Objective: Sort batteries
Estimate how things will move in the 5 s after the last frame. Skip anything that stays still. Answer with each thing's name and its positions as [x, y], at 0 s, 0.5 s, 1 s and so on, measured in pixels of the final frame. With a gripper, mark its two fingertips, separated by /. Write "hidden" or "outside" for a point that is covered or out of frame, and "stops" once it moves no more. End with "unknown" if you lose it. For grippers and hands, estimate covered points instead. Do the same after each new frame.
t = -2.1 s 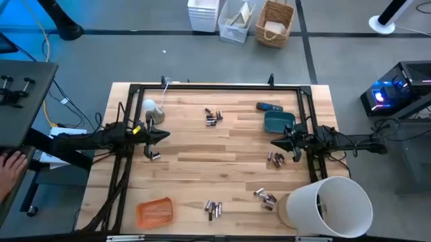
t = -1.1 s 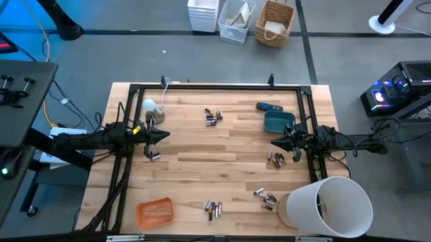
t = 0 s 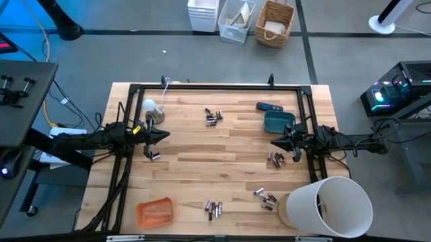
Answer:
robot's left gripper: [170, 134]/[170, 134] [168, 112]/[168, 112] [167, 163]/[167, 163] [155, 161]/[157, 167] [151, 158]/[155, 167] [152, 160]/[156, 168] [159, 160]/[160, 162] [164, 163]/[164, 163] [174, 159]/[176, 161] [168, 156]/[176, 158] [163, 158]/[172, 158]

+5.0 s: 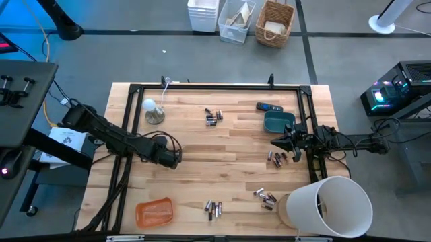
silver battery: hidden hidden hidden hidden [154, 216] [155, 213] [156, 207] stops
robot's left gripper: [163, 158]/[172, 158] [166, 158]/[168, 158] [175, 172]/[175, 173] [148, 218]/[148, 220] [150, 186]/[152, 195] [145, 155]/[150, 162] [152, 150]/[156, 158] [159, 158]/[160, 159] [227, 134]/[227, 135] [264, 119]/[264, 120] [271, 118]/[272, 119]

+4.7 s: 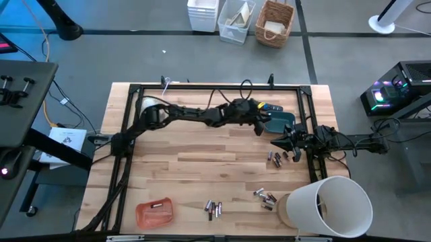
robot's left gripper: [270, 117]/[271, 118] [270, 115]/[272, 120] [250, 109]/[252, 117] [212, 134]/[213, 141] [191, 179]/[187, 189] [205, 182]/[203, 192] [214, 190]/[218, 199] [203, 199]/[208, 206] [206, 199]/[211, 205] [203, 198]/[208, 203] [193, 191]/[197, 196]

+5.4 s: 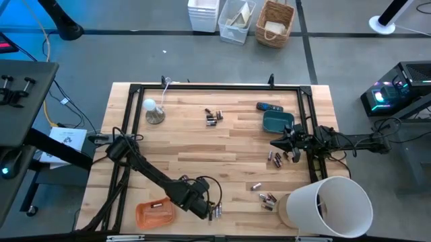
robot's left gripper: [195, 196]/[196, 197] [193, 200]/[194, 202] [156, 219]/[157, 221] [161, 210]/[163, 214] [212, 213]/[208, 223] [215, 216]/[206, 220] [208, 217]/[207, 218] [208, 215]/[207, 216] [254, 149]/[254, 151] [267, 117]/[267, 118] [272, 109]/[274, 112]

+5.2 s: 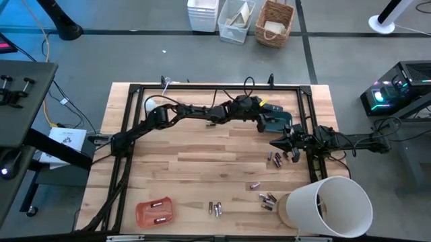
silver battery: [220, 208] [220, 208] hidden hidden hidden hidden [226, 210] [229, 211] [232, 211] [230, 210] [227, 210]
robot's left gripper: [273, 111]/[276, 117] [251, 145]/[249, 152] [219, 196]/[213, 202] [214, 203]/[208, 209] [210, 212]/[204, 215] [215, 205]/[208, 208] [212, 205]/[205, 207] [206, 206]/[205, 206] [224, 159]/[224, 160] [249, 115]/[249, 117] [268, 118]/[269, 120]

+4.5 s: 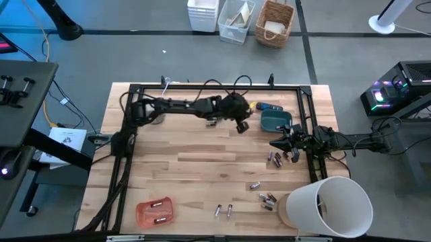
robot's left gripper: [249, 115]/[249, 117] [268, 118]/[269, 120] [254, 122]/[255, 131] [226, 149]/[227, 155] [195, 133]/[195, 137] [176, 117]/[177, 121] [165, 122]/[165, 127] [164, 122]/[165, 127] [165, 122]/[165, 127] [172, 176]/[171, 178] [162, 212]/[162, 212]
robot's right gripper: [270, 143]/[270, 143] [269, 143]/[269, 143] [269, 143]/[269, 143] [269, 144]/[269, 143] [277, 125]/[277, 125] [246, 122]/[246, 122] [232, 191]/[232, 188] [235, 212]/[230, 206] [227, 212]/[222, 207] [230, 207]/[228, 206] [229, 203]/[228, 202]

